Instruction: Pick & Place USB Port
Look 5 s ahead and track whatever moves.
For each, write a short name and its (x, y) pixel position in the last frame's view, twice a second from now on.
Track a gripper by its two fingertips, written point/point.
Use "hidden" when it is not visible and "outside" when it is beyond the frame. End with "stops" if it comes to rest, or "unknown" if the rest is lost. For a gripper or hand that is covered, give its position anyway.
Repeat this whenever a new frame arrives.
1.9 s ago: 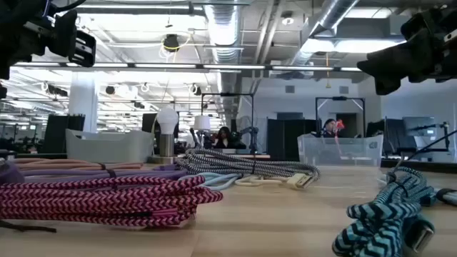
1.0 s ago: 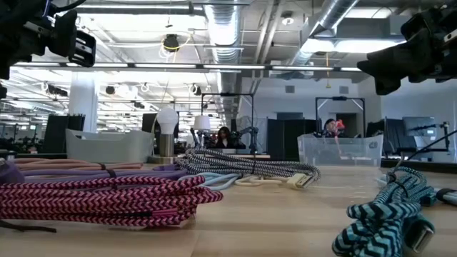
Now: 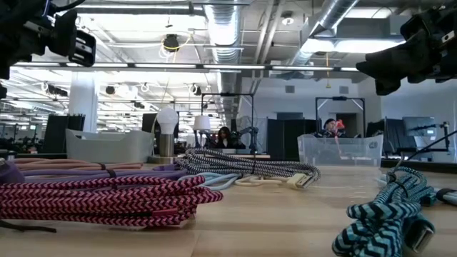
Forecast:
robot's left gripper: (74, 13)/outside (74, 10)/outside (80, 6)/outside (119, 36)/(108, 25) (125, 33)/(116, 22) (128, 41)/(119, 30) stops
robot's right gripper: (365, 60)/(357, 68) (365, 60)/(357, 68) (364, 60)/(357, 67) (360, 61)/(354, 67) (351, 59)/(348, 64) (333, 60)/(330, 64) (306, 97)/(305, 100) (266, 127)/(265, 128) (248, 158)/(248, 157) (238, 162)/(239, 160) (243, 166)/(243, 166)

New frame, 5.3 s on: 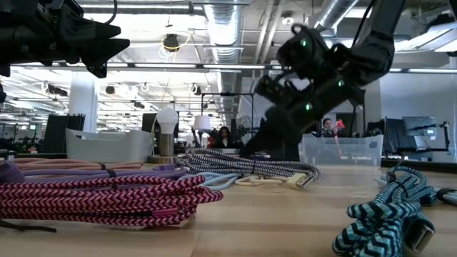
dark purple cable: (227, 157) (227, 131) hidden hidden hidden hidden hidden hidden hidden hidden hidden
robot's right gripper: (240, 152)/(240, 152) (259, 113)/(259, 113) (295, 101)/(295, 101) (307, 124)/(307, 124) (301, 141)/(301, 141) (297, 162)/(297, 161) (293, 173)/(294, 171) (292, 168)/(292, 168) (285, 128)/(285, 128) (296, 136)/(296, 136) (292, 158)/(294, 157)

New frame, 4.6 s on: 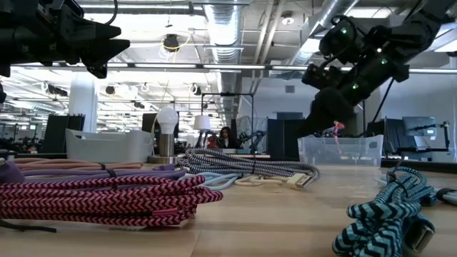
dark purple cable: hidden hidden hidden hidden (291, 120) (327, 116) (337, 138) (340, 149) stops
robot's right gripper: (293, 138)/(294, 138) (293, 167)/(295, 164) (286, 174)/(287, 173) (285, 150)/(286, 150) (315, 114)/(315, 114) (349, 114)/(349, 114) (358, 138)/(358, 138) (359, 145)/(361, 141) (345, 126)/(350, 121) (319, 89)/(320, 92) (303, 68)/(302, 73)

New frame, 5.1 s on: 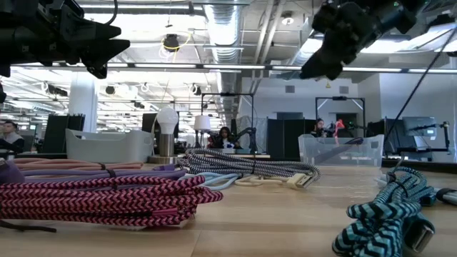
black and white braided cable: (247, 165) (247, 165) (246, 164) (245, 163) (259, 146) (302, 110) (317, 95) (329, 113) (335, 138) (336, 149) (335, 150)
robot's right gripper: (302, 70)/(300, 76) (308, 122)/(296, 127) (317, 171)/(302, 172) (301, 177)/(299, 177) (310, 161)/(309, 161) (339, 116)/(338, 116) (345, 96)/(345, 96) (356, 123)/(356, 123) (363, 143)/(363, 143) (358, 138)/(363, 133) (326, 99)/(330, 99)

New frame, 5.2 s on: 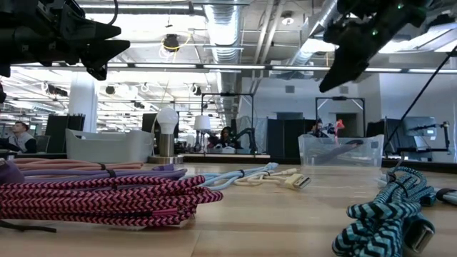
robot's right gripper: (320, 88)/(320, 91) (313, 76)/(309, 81) (356, 116)/(344, 124) (424, 175)/(404, 182) (408, 190)/(390, 196) (390, 193)/(389, 193) (384, 192)/(384, 192) (395, 142)/(384, 147) (382, 131)/(369, 136) (345, 133)/(342, 137) (365, 128)/(376, 139)

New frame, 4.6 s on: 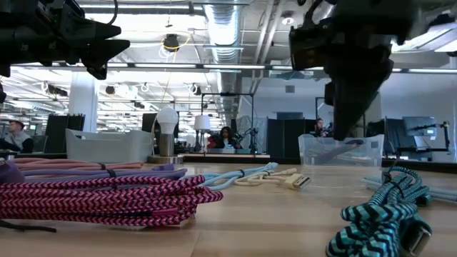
pale blue cable: (416, 190) (416, 190) (406, 182) (391, 168) (358, 136) (299, 76) (286, 89) (274, 84) (247, 73) (208, 58) (187, 51)
robot's left gripper: (129, 43)/(121, 32) (130, 46)/(121, 36) (133, 60)/(125, 52) (133, 59)/(125, 50) (133, 43)/(125, 34) (136, 40)/(128, 30) (148, 60)/(145, 54) (153, 57)/(152, 51) (175, 71)/(175, 65) (181, 65)/(180, 58) (181, 65)/(180, 58)
robot's right gripper: (343, 132)/(342, 137) (373, 126)/(388, 139) (394, 186)/(412, 191) (396, 193)/(397, 193) (343, 130)/(343, 130) (281, 43)/(281, 43) (276, 57)/(276, 57) (293, 56)/(293, 56) (246, 44)/(246, 44) (208, 31)/(208, 31) (185, 23)/(185, 23)

